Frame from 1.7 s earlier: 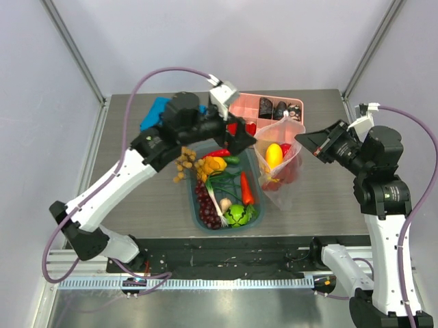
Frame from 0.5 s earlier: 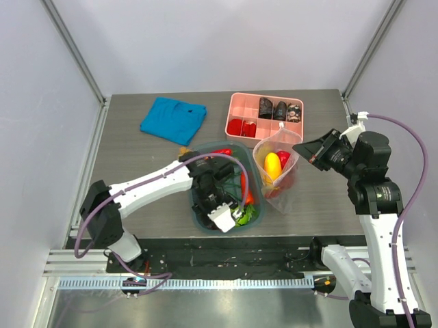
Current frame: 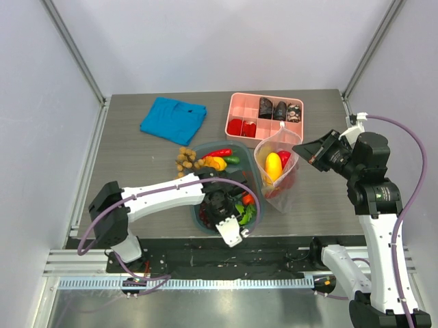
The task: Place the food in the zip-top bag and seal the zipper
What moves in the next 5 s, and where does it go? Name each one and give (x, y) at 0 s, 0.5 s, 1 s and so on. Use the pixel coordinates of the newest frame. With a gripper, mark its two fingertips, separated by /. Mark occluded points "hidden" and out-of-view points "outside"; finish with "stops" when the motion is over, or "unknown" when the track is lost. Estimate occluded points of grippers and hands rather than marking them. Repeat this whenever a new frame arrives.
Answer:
clear zip-top bag: (277, 167) (277, 167) (277, 167) (275, 166) (275, 166) (276, 167) (275, 169) (274, 174) (272, 185) (270, 196) (267, 184)
green onion: hidden hidden hidden (267, 99) (273, 112) (279, 132) (278, 144) (276, 155) (273, 169) (264, 182) (263, 176)
yellow mango: (273, 166) (274, 167) (273, 166) (272, 164) (271, 162) (270, 162) (269, 164) (268, 168) (265, 179) (260, 187) (260, 181)
red apple: (283, 160) (283, 160) (283, 159) (282, 157) (283, 157) (284, 161) (285, 165) (286, 169) (286, 184) (283, 195) (278, 182)
red lobster: (279, 184) (279, 184) (279, 184) (279, 181) (279, 179) (278, 179) (277, 181) (274, 187) (272, 195) (269, 202) (271, 195)
robot's left gripper: (224, 212)/(215, 217) (227, 206)/(226, 206) (220, 178)/(220, 178) (231, 90)/(231, 91) (275, 128)/(276, 129) (266, 149)/(266, 149) (273, 150)/(273, 150) (284, 149)/(285, 149) (284, 158)/(284, 158) (277, 171)/(278, 171) (263, 163)/(281, 166)
robot's right gripper: (295, 148)/(295, 148) (295, 149)/(295, 149) (295, 148)/(295, 148) (291, 144)/(291, 144) (289, 140)/(289, 140) (288, 140)/(288, 140) (287, 143)/(287, 143) (287, 143)/(287, 143) (285, 147)/(285, 147) stops

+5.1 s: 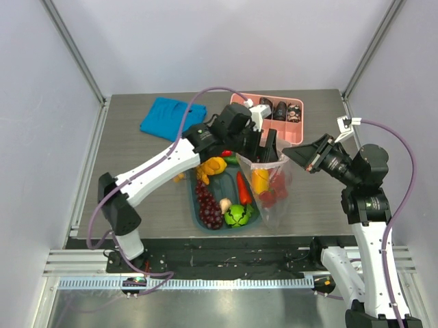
clear zip-top bag: (267, 182) (271, 178) (275, 174) (278, 177) stops
green onion: (263, 175) (263, 164) (271, 163) stops
small green watermelon: (237, 215) (237, 215) (237, 215) (237, 215) (237, 216) (236, 216) (241, 177) (263, 149) (269, 178) stops
yellow mango: (260, 180) (262, 174) (270, 171) stops
red apple: (277, 180) (276, 171) (284, 167) stops
red lobster: (271, 193) (274, 191) (279, 189) stops
robot's left gripper: (260, 158)/(279, 164) (243, 139)/(260, 151) (210, 154)/(222, 175) (231, 203)/(222, 227) (242, 206)/(229, 228) (240, 209)/(229, 227) (237, 163)/(234, 189) (266, 135)/(269, 159) (237, 141)/(243, 166) (233, 182)/(227, 200) (246, 201)/(233, 211)
robot's right gripper: (285, 150)/(285, 150) (286, 151)/(286, 151) (291, 155)/(291, 155) stops

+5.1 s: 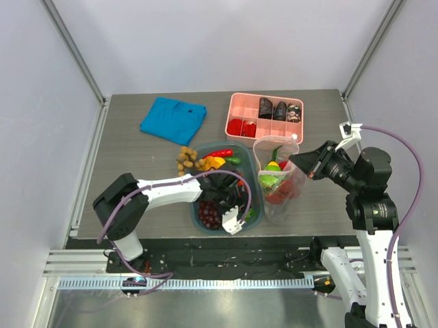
clear zip-top bag: (278, 177) (278, 177) (277, 177) (277, 176) (278, 175) (277, 177) (278, 175) (276, 171) (280, 175) (288, 189) (291, 186)
green onion: (272, 163) (272, 163) (272, 163) (272, 163) (273, 163) (272, 166) (272, 165) (271, 159) (276, 162) (281, 175) (283, 175)
small green watermelon: (270, 176) (270, 177) (270, 177) (270, 176) (269, 174) (267, 175) (266, 171) (265, 170) (271, 174) (275, 185) (277, 186)
orange carrot: (244, 195) (241, 198) (238, 195) (242, 163) (273, 126) (282, 124) (281, 128) (269, 147) (273, 153) (278, 167) (281, 168)
red apple: (286, 169) (286, 169) (285, 169) (286, 169) (287, 168) (286, 171) (287, 170) (285, 165) (290, 170) (300, 188) (306, 190)
red lobster: (281, 191) (281, 191) (281, 191) (281, 190) (281, 189) (278, 189) (277, 186) (276, 185) (280, 191) (286, 204) (290, 203)
robot's left gripper: (249, 200)/(235, 209) (249, 199)/(239, 204) (242, 201)/(235, 204) (236, 149)/(235, 160) (276, 126)/(278, 132) (280, 121)/(284, 127) (278, 122)/(283, 127) (250, 115)/(261, 137) (247, 107)/(261, 124) (280, 147)/(289, 161) (293, 157)/(293, 157)
robot's right gripper: (291, 156)/(291, 156) (291, 156)/(291, 156) (291, 156)/(291, 156) (290, 158)/(290, 158) (288, 157)/(288, 157) (288, 154)/(288, 154) (288, 149)/(288, 149) (287, 148)/(287, 148) (294, 155)/(294, 155) (296, 166)/(296, 166) (292, 168)/(295, 166)

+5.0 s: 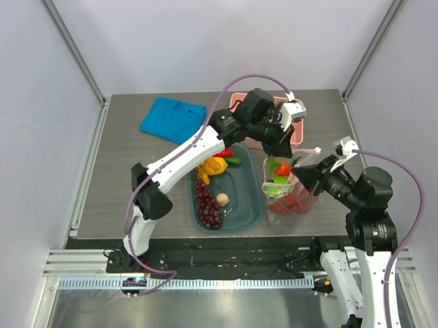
clear zip-top bag: (291, 186) (282, 176) (273, 167) (273, 171) (273, 171) (274, 171) (274, 172) (277, 177) (279, 181) (279, 183) (279, 185)
green onion: (283, 174) (273, 179) (270, 172) (270, 174) (270, 174) (270, 173) (270, 173) (271, 174) (271, 177) (271, 182) (271, 183)
small green watermelon: (277, 186) (271, 178) (265, 167) (265, 168) (265, 168) (266, 167) (266, 168) (268, 173) (269, 176) (270, 178) (269, 180)
orange carrot: (281, 168) (282, 164) (280, 159) (279, 162) (279, 162) (279, 161) (280, 162) (282, 167) (284, 172) stops
yellow mango: hidden (285, 174) (285, 159) (286, 166) (286, 165) (286, 165) (286, 167) (285, 176) (284, 183) (285, 186) (285, 187)
red apple: (306, 190) (303, 180) (293, 170) (296, 180) (296, 180) (297, 180) (298, 182) (299, 191) (301, 198) (302, 200) (302, 202)
red lobster: (289, 203) (282, 191) (269, 178) (270, 182) (270, 182) (272, 182) (273, 183) (277, 191) (280, 198) (281, 202) (281, 204)
robot's left gripper: (292, 157)/(292, 157) (291, 141)/(291, 141) (292, 146)/(292, 146) (291, 147)/(291, 147) (292, 146)/(292, 147) (293, 144)/(293, 144) (294, 146)/(294, 146) (284, 142)/(287, 147) (255, 122)/(263, 141) (261, 147)/(271, 166) (258, 138)/(268, 157)
robot's right gripper: (293, 168)/(294, 167) (290, 165)/(313, 151) (304, 165)/(322, 148) (294, 180)/(306, 158) (290, 169)/(299, 155) (288, 169)/(297, 152) (291, 160)/(291, 159) (292, 167)/(292, 167) (294, 169)/(294, 169) stops

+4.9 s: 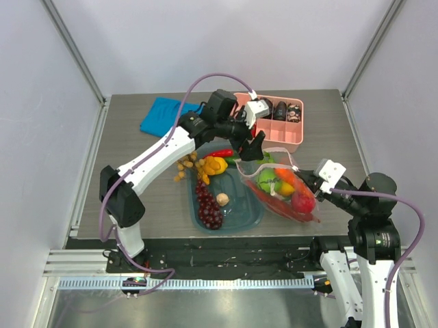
clear zip-top bag: (279, 184) (279, 185) (279, 191) (276, 189) (277, 193) (278, 194) (279, 195) (281, 199) (283, 195) (286, 189) (286, 188)
green onion: (271, 183) (271, 183) (270, 191) (268, 189) (268, 192) (268, 193) (268, 194) (269, 194) (272, 192) (277, 186) (276, 185)
orange carrot: (285, 174) (285, 176) (289, 182) (285, 179) (288, 184) (288, 185) (289, 187) (288, 187) (289, 184) (294, 180) (294, 180)
yellow mango: (285, 187) (285, 188) (287, 193) (285, 191) (285, 193) (285, 194) (285, 195) (286, 196) (289, 192) (296, 188) (296, 187)
red apple: (302, 202) (302, 203) (306, 206) (303, 204) (302, 209) (301, 210) (302, 210) (302, 212) (308, 207) (313, 203) (314, 202)
robot's left gripper: (253, 140)/(264, 158) (270, 139)/(279, 159) (257, 149)/(268, 166) (264, 135)/(263, 160) (292, 163)/(286, 182) (297, 171)/(293, 180) (291, 176)/(290, 178) (277, 175)/(276, 177) (256, 170)/(255, 171) (241, 164)/(241, 165) (236, 161)/(234, 171)
robot's right gripper: (295, 169)/(295, 169) (295, 170)/(295, 170) (295, 170)/(295, 170) (292, 173)/(292, 173) (292, 176)/(292, 176) (292, 177)/(292, 177) (293, 177)/(293, 177) (294, 177)/(294, 177) (300, 170)/(300, 170) (309, 164)/(309, 164) (309, 164)/(309, 164)

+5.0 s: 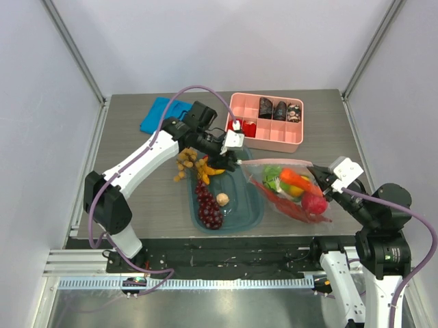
clear zip-top bag: (286, 189) (287, 185) (285, 187) (283, 191) (254, 170) (186, 116) (143, 111) (135, 145) (139, 167) (141, 177) (141, 182)
green onion: (276, 185) (276, 179) (273, 180) (270, 186) (239, 166) (171, 118) (128, 114) (126, 153) (132, 181) (128, 192) (127, 199)
small green watermelon: (274, 181) (278, 176) (276, 177) (269, 182) (238, 161) (171, 113) (129, 111) (126, 150) (131, 175) (129, 183) (128, 187)
orange carrot: (294, 180) (293, 178) (291, 179) (290, 182) (262, 159) (194, 107) (149, 103) (142, 142) (146, 172) (144, 190) (142, 200)
yellow mango: (296, 187) (298, 184) (296, 184) (294, 188) (262, 166) (192, 116) (149, 111) (140, 137) (144, 155) (143, 165) (143, 170)
red apple: (314, 202) (308, 205) (306, 206) (310, 205) (281, 179) (212, 123) (168, 115) (160, 136) (162, 148) (163, 152) (163, 154)
red lobster: (289, 206) (284, 201) (282, 202) (284, 208) (254, 186) (187, 135) (144, 129) (140, 155) (149, 169) (157, 172) (161, 174)
robot's left gripper: (236, 162)/(235, 170) (263, 151)/(260, 173) (270, 141)/(268, 163) (270, 166)/(267, 176) (250, 143)/(250, 143) (181, 89)/(181, 89) (126, 93)/(126, 93) (127, 129)/(127, 129) (139, 193)/(141, 205) (127, 132)/(145, 150) (126, 138)/(149, 136)
robot's right gripper: (309, 164)/(309, 164) (305, 167)/(305, 167) (304, 168)/(304, 168) (303, 165)/(303, 165) (296, 163)/(307, 149) (292, 158)/(317, 131) (290, 156)/(314, 132) (288, 154)/(311, 131) (287, 157)/(309, 134) (286, 158)/(307, 142) (287, 153)/(309, 151)

